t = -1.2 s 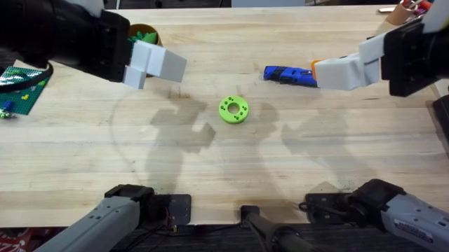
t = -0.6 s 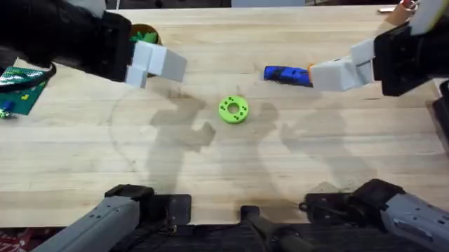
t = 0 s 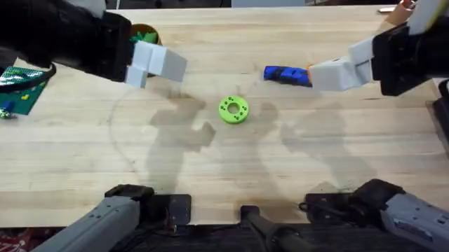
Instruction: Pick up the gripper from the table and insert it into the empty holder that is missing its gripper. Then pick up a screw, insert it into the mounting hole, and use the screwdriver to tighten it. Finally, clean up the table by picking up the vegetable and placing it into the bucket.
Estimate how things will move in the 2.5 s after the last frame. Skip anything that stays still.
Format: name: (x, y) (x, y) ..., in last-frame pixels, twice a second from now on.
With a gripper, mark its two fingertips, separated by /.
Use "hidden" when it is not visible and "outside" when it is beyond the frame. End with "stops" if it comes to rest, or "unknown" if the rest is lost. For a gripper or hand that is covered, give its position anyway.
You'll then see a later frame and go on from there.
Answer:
left gripper: (177, 67)/(136, 50) (177, 67)/(136, 50) (179, 69)/(134, 56) (176, 71)/(129, 62) (171, 73)/(127, 67) (169, 75)/(126, 70)
right gripper: (309, 67)/(358, 51) (309, 67)/(358, 51) (314, 67)/(364, 53) (320, 69)/(368, 60) (325, 73)/(369, 68) (329, 76)/(370, 73)

